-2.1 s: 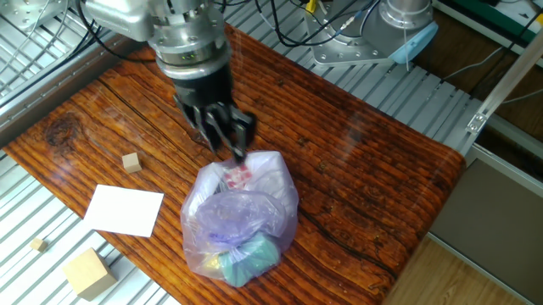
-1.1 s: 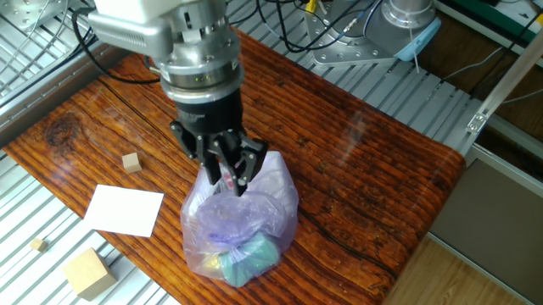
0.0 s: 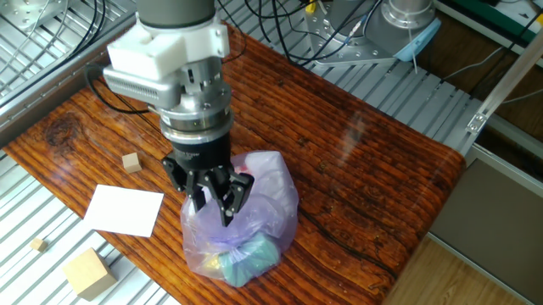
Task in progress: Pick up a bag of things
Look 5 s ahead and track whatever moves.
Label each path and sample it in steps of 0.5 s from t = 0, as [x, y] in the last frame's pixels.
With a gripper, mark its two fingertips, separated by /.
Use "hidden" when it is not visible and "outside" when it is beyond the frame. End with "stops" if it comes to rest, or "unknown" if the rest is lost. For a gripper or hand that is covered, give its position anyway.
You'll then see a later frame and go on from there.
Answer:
gripper: [227, 219]/[201, 209] [225, 232]/[199, 222] [219, 225]/[192, 215] [227, 208]/[200, 198] [240, 211]/[214, 201] [248, 219]/[220, 208] [249, 225]/[221, 214] [248, 226]/[221, 215] [250, 230]/[222, 219] stops

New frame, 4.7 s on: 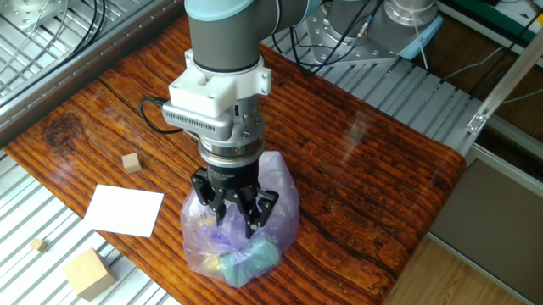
purple plastic bag with items: [240, 218] [240, 218] [240, 218] [240, 218] [240, 218] [240, 219] [240, 220] [241, 213] [250, 210] [261, 208] [272, 202]
gripper: [250, 233]/[223, 222] [250, 233]/[222, 221] [253, 226]/[225, 214] [256, 221]/[228, 209] [251, 230]/[224, 218] [247, 243]/[222, 231] [235, 238]/[234, 238] [232, 226]/[231, 226] [252, 215]/[251, 214] [274, 205]/[273, 205] [293, 182]/[292, 182]

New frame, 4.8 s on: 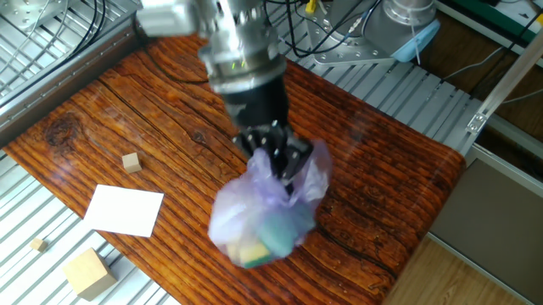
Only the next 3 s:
purple plastic bag with items: [267, 207] [280, 196] [293, 185] [301, 173] [289, 165] [281, 162] [278, 161]
gripper: [287, 190]/[286, 190] [307, 161]/[306, 161] [310, 140]/[309, 140] [305, 129]/[304, 129] [298, 125]/[297, 125] [280, 121]/[279, 121] [272, 121]/[271, 120]

